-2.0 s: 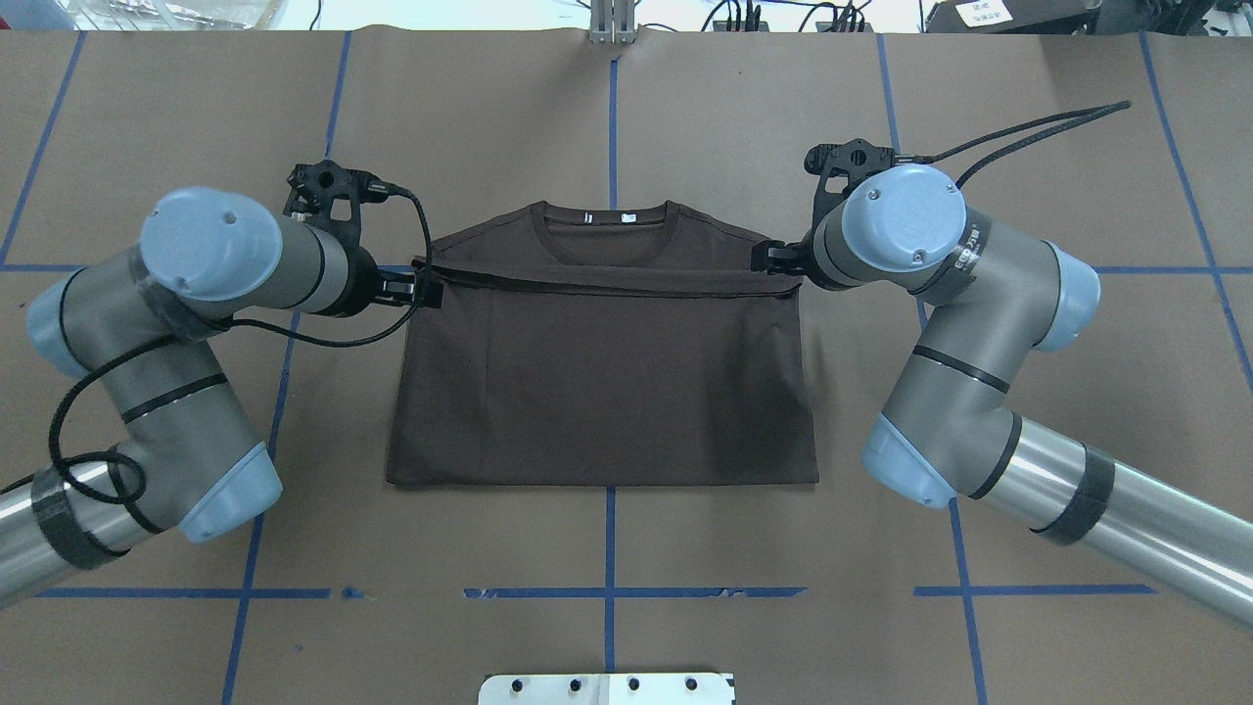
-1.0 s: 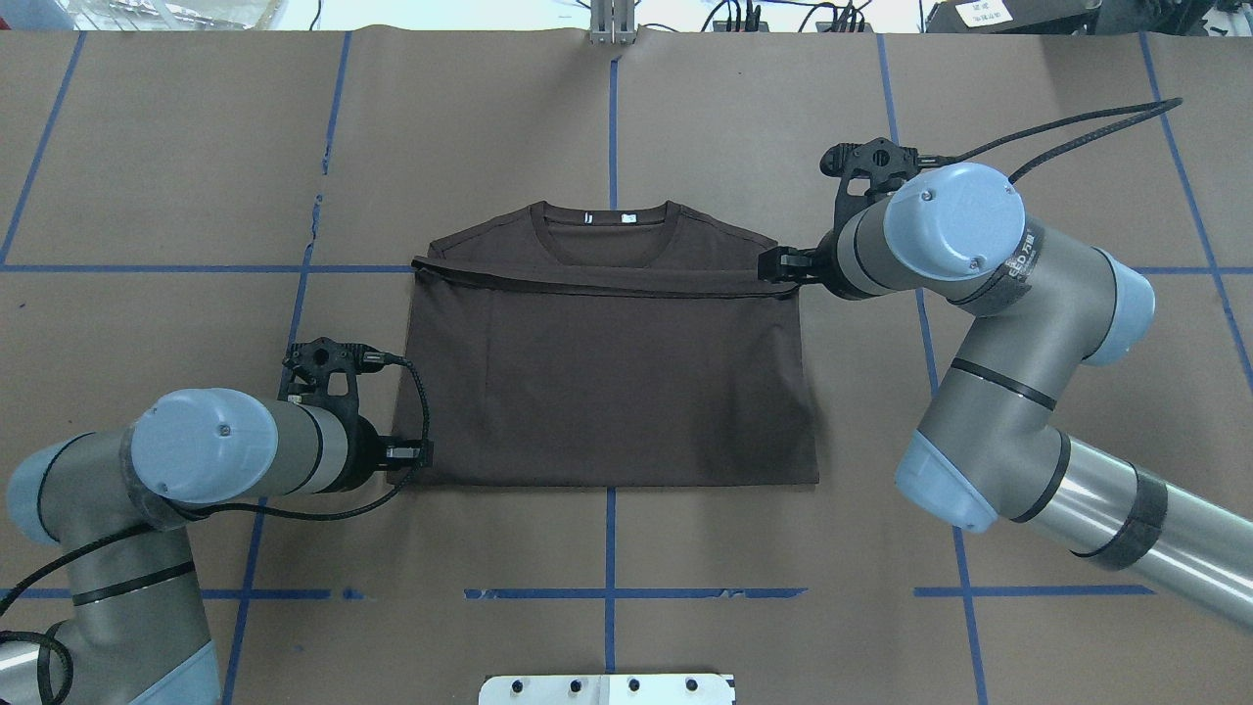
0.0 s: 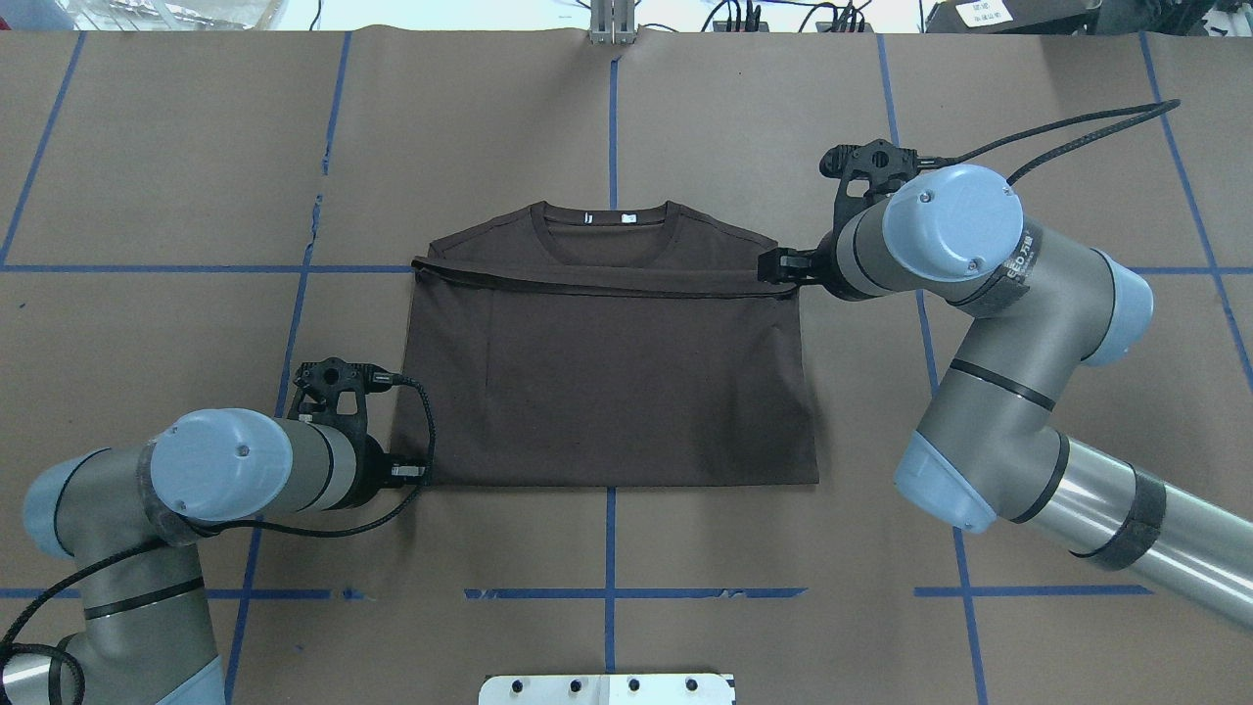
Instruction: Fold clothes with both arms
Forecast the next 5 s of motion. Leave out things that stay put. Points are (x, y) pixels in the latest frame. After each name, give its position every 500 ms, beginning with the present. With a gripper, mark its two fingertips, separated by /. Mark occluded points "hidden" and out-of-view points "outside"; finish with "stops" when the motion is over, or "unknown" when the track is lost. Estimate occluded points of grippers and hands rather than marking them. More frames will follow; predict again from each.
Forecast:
dark brown T-shirt: (605, 352) (605, 352) (601, 349) (571, 329) (538, 289) (525, 266) stops
robot's left gripper: (390, 470)/(425, 472) (400, 486)/(426, 487) (405, 467)/(406, 467) (333, 340)/(335, 340) (357, 186)/(359, 186) (348, 120)/(363, 123) (313, 146)/(372, 159) (306, 155)/(371, 170) stops
robot's right gripper: (777, 277)/(851, 280) (777, 277)/(851, 281) (777, 278)/(851, 282) (775, 279)/(849, 283) (775, 278)/(849, 282) (768, 281)/(843, 286) (690, 278)/(761, 292) (656, 296)/(721, 308) (664, 330)/(708, 337) (667, 342)/(701, 348) (666, 345)/(699, 350)

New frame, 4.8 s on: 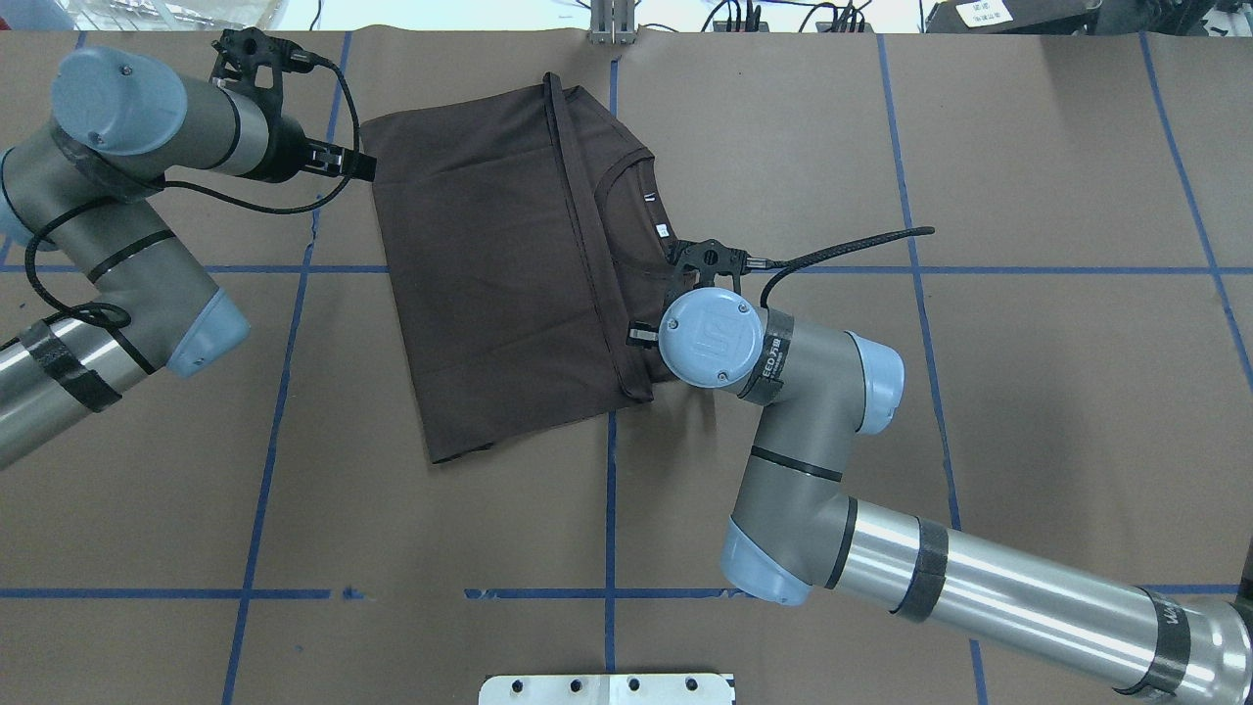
dark brown T-shirt: (523, 264) (523, 264) (523, 264) (523, 264) (524, 264) (531, 271) (547, 288) (585, 331) (612, 363) (630, 386) (630, 386)
robot's right gripper: (666, 344)/(700, 349) (665, 346)/(698, 351) (670, 349)/(695, 353) (672, 349)/(693, 353) (675, 347)/(690, 350) (682, 345)/(683, 345) (707, 379)/(707, 379) (743, 480)/(743, 480) (768, 517)/(781, 517) (723, 540)/(785, 531) (692, 561)/(755, 540)

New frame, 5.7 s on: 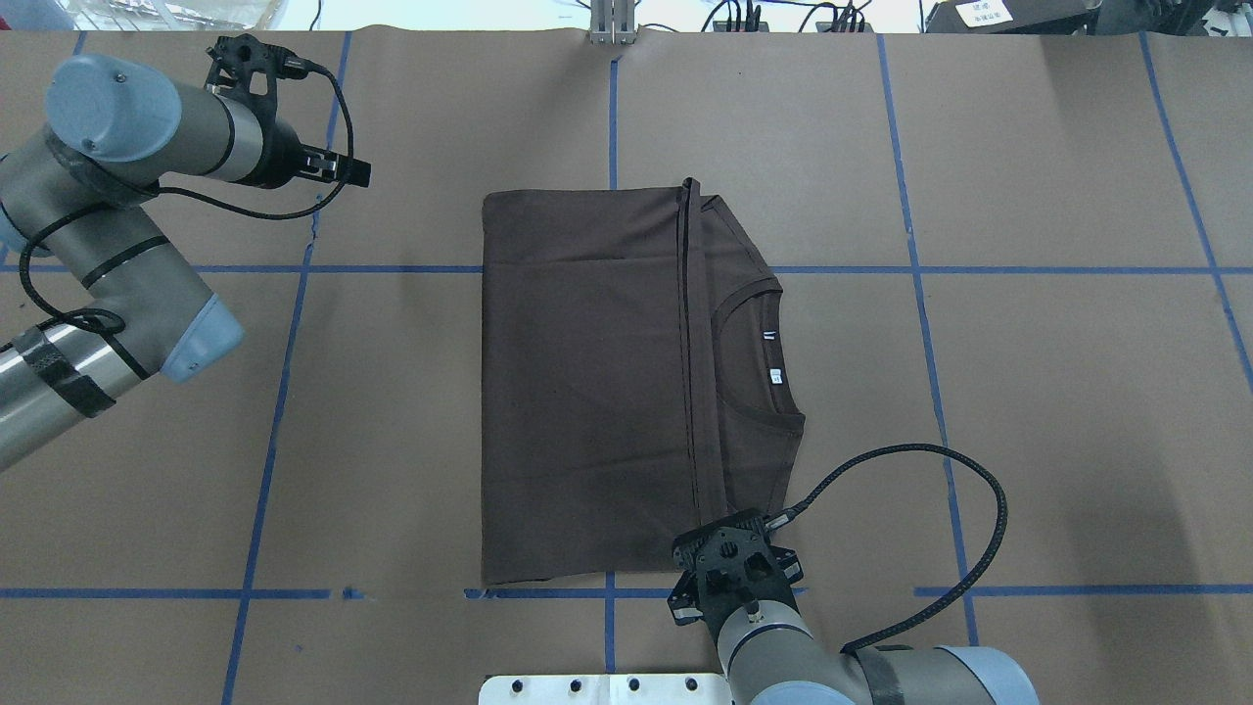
robot's left gripper: (302, 164)/(367, 179) (297, 168)/(362, 182) (297, 169)/(362, 183) (297, 169)/(362, 183) (309, 175)/(374, 186) (383, 303)/(447, 300) (445, 489)/(504, 466) (487, 562)/(521, 542) (504, 585)/(539, 565) stops
robot's right gripper: (706, 551)/(723, 544) (719, 541)/(721, 541) (761, 537)/(763, 537) (774, 552)/(776, 552) (722, 559)/(779, 551) (707, 509)/(782, 517) (720, 465)/(777, 486) (723, 454)/(787, 479) stops

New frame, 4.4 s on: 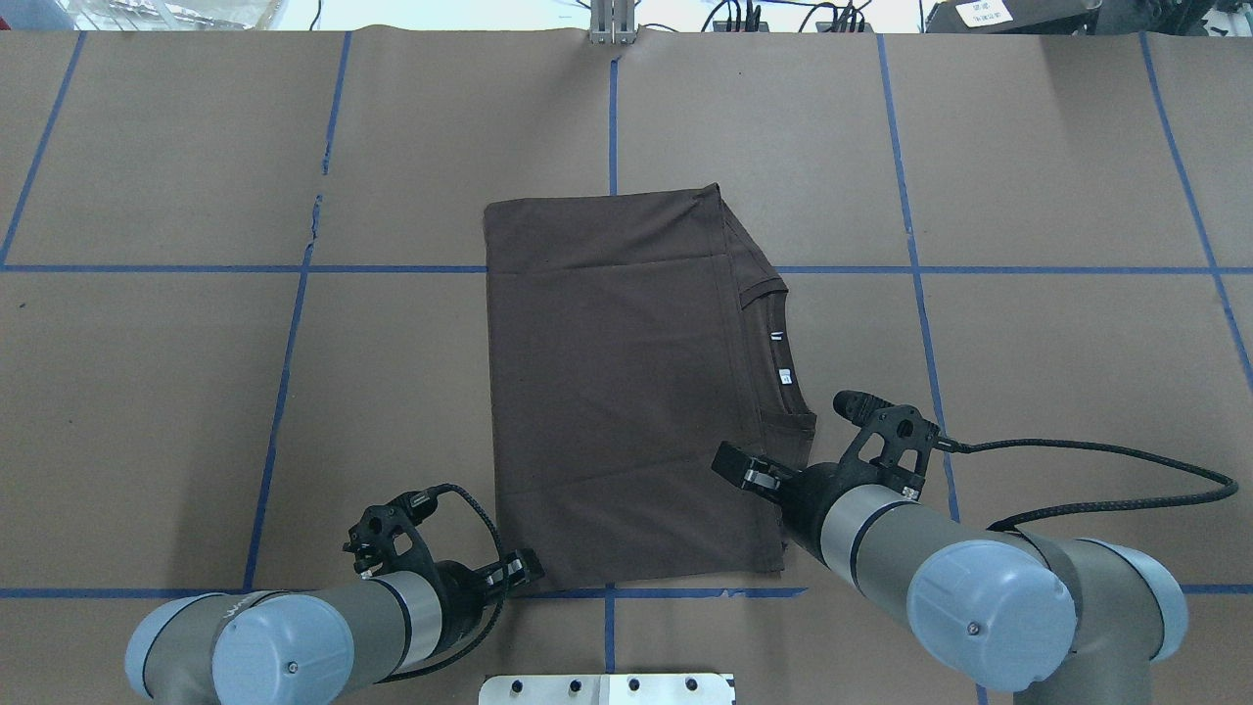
robot's left gripper: (503, 587)/(538, 568) (502, 591)/(537, 572) (509, 608)/(539, 592) (516, 606)/(539, 593) (505, 604)/(539, 586) (504, 603)/(540, 583) (503, 595)/(538, 576) (508, 592)/(534, 578) (522, 585)/(524, 584) stops
robot's right gripper: (725, 451)/(789, 477) (725, 451)/(789, 477) (726, 451)/(790, 477) (726, 451)/(790, 477) (726, 451)/(790, 477) (727, 451)/(791, 477) (727, 451)/(791, 477) (727, 451)/(791, 477) (730, 453)/(792, 478) (754, 464)/(802, 484) (760, 482)/(808, 502)

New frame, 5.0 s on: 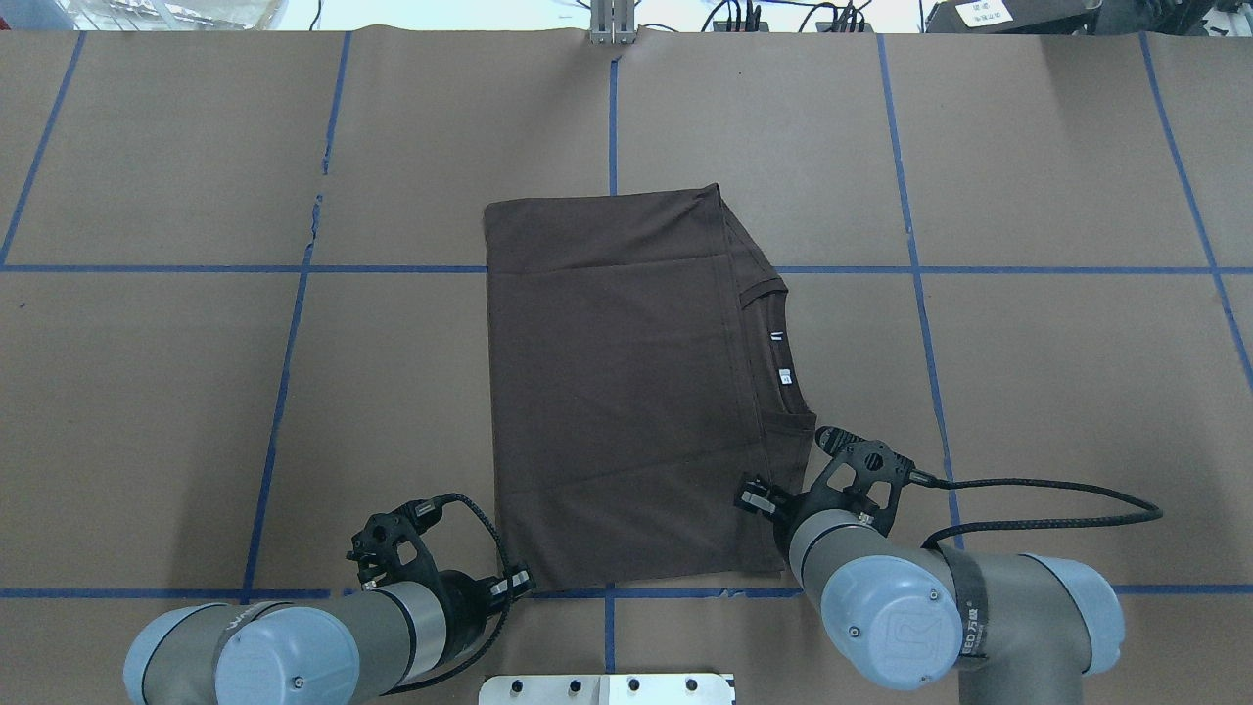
dark brown T-shirt: (640, 392) (640, 392) (640, 392) (640, 392) (640, 392) (640, 392) (640, 392) (620, 432) (609, 489) (610, 463) (610, 438)
robot's left gripper: (524, 585)/(526, 584) (524, 586)/(526, 585) (523, 586)/(525, 585) (523, 586)/(524, 585) (523, 586)/(524, 585) (522, 586)/(523, 585) (519, 583)/(520, 582) (477, 606)/(479, 605) (451, 612)/(453, 611) (460, 483)/(462, 483) (461, 404)/(463, 403)
robot's right gripper: (759, 483)/(807, 504) (751, 507)/(799, 527) (757, 521)/(806, 542) (754, 531)/(803, 552) (754, 535)/(798, 554) (771, 541)/(773, 542) (767, 538)/(769, 539) (758, 565)/(760, 566) (754, 568)/(756, 569) (729, 449)/(730, 450) (700, 361)/(701, 363)

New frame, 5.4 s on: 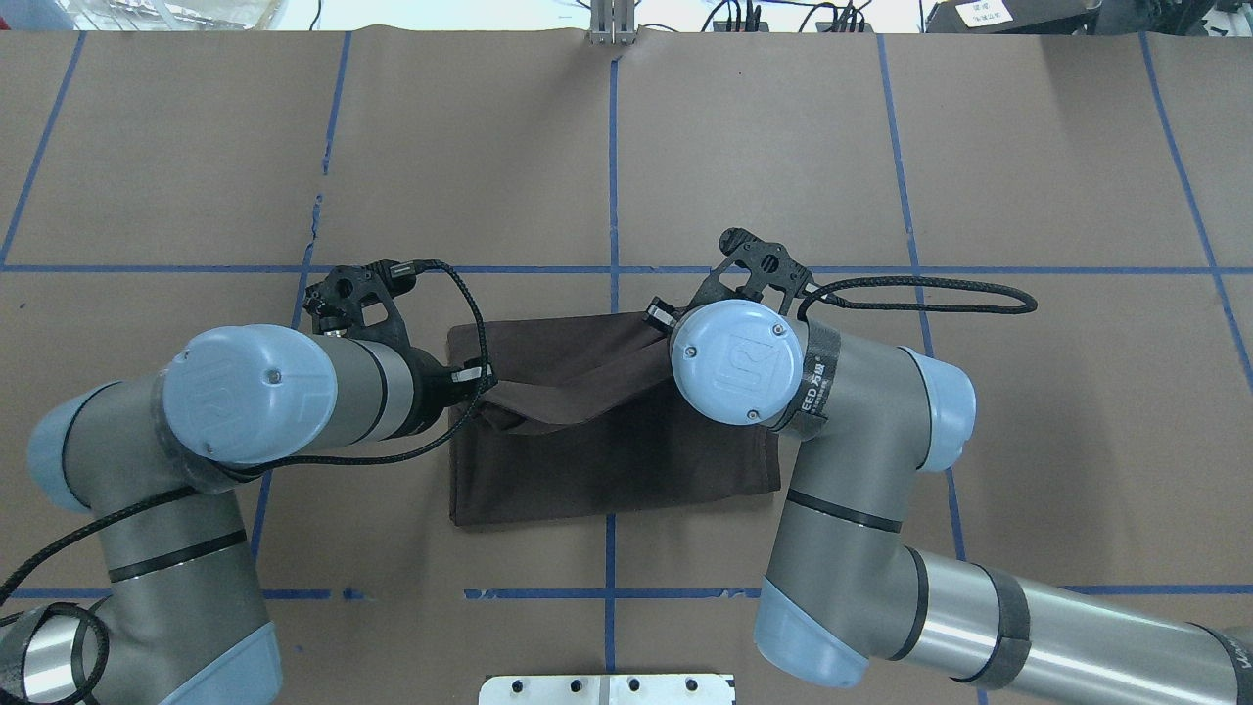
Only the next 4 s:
robot's left gripper: (467, 390)/(469, 389) (471, 370)/(472, 370) (465, 339)/(467, 339) (466, 314)/(468, 313) (459, 313)/(465, 312) (395, 283)/(462, 282) (382, 280)/(452, 281) stops
robot's right gripper: (695, 339)/(697, 339) (704, 341)/(705, 342) (696, 338)/(698, 339) (702, 326)/(703, 327) (704, 322)/(711, 325) (653, 315)/(710, 334) (626, 363)/(697, 373) (641, 360)/(710, 362) (705, 286)/(772, 284)

